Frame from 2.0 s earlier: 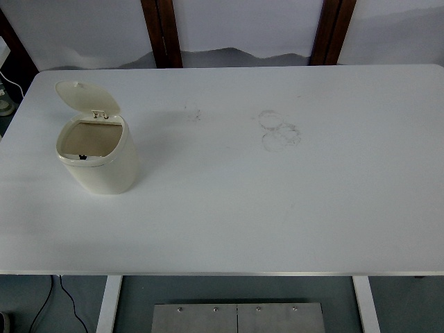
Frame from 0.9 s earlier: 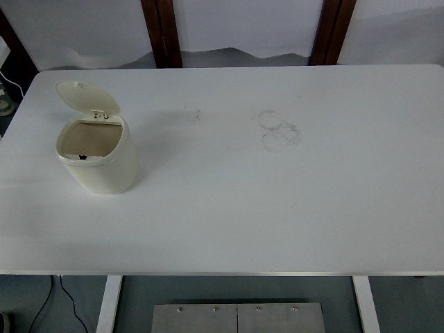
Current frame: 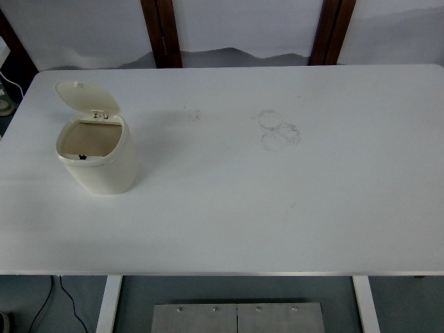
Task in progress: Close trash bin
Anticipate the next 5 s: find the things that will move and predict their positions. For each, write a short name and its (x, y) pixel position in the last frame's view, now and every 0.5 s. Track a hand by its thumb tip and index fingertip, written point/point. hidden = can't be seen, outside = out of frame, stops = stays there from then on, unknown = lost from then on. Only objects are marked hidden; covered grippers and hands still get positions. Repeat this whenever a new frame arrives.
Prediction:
cream trash bin lid: (88, 98) (88, 98) (88, 98) (88, 98) (88, 98) (88, 98) (88, 98) (88, 98) (88, 98) (87, 101) (86, 109)
black and white robot hand: outside outside (5, 93)/(9, 82) (17, 88)/(19, 74) (51, 69)/(46, 53) (71, 68)/(66, 48) (70, 82)/(68, 56) (83, 86)/(80, 62) (88, 92)/(88, 68) (77, 106)/(81, 81) (78, 117)/(85, 95)

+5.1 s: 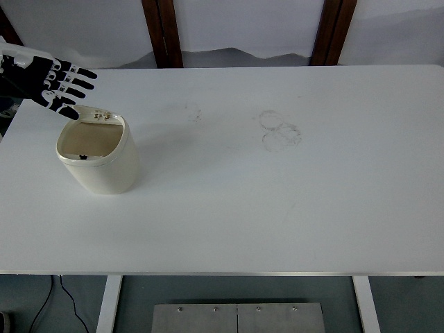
cream trash bin lid: (86, 110) (89, 126) (90, 130) (90, 135) (90, 136) stops
black and white robot hand: (78, 118)/(85, 96) (65, 138)/(73, 119) (78, 143)/(86, 126) (87, 150)/(96, 133) (88, 151)/(97, 135) (86, 153)/(94, 137) (86, 147)/(95, 130) (88, 110)/(99, 90) outside outside outside

